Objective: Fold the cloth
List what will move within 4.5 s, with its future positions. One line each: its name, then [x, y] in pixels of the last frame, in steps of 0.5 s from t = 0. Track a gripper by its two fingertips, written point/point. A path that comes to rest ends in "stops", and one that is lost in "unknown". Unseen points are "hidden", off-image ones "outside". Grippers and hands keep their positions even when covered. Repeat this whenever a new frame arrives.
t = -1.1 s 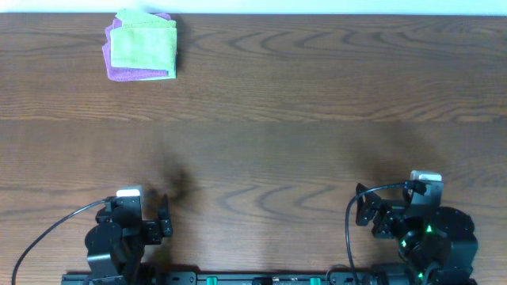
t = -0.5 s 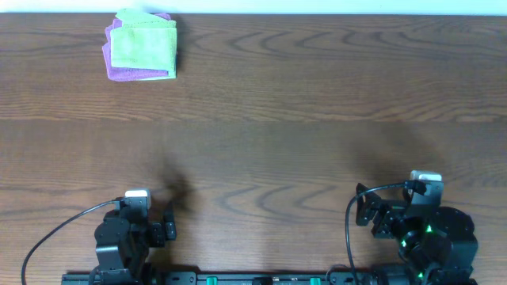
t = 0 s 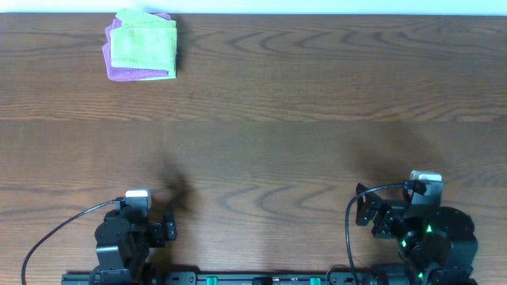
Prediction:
robot's right gripper: [358, 186]/[400, 189] [358, 189]/[399, 192] [360, 183]/[402, 184] [349, 189]/[389, 188] stops

